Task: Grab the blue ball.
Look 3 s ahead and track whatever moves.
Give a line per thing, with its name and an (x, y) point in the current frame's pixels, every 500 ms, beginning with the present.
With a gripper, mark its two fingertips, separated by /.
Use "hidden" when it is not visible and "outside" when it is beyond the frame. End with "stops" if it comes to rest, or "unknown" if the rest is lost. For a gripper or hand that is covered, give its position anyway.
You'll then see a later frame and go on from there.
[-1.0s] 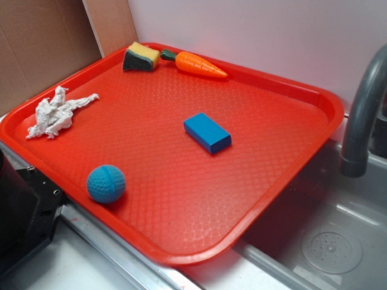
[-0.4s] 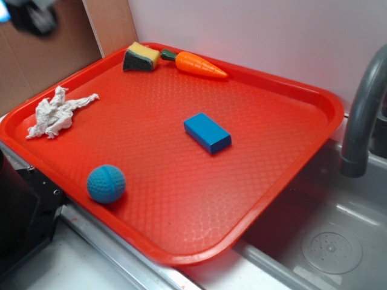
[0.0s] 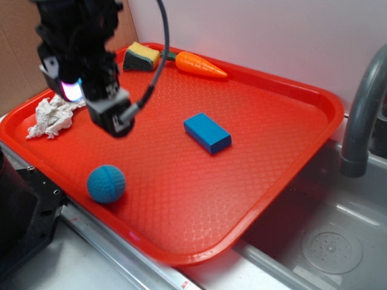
blue dimpled ball: (106, 184) (106, 184) (106, 184) (105, 152) (104, 120) (82, 67) (60, 14)
robot's right gripper: (81, 99)/(116, 123) (67, 148)/(95, 181) (86, 166)/(109, 196) (117, 179)/(135, 204) (111, 148)/(124, 167) (78, 30)/(94, 45) (57, 8)/(73, 17)

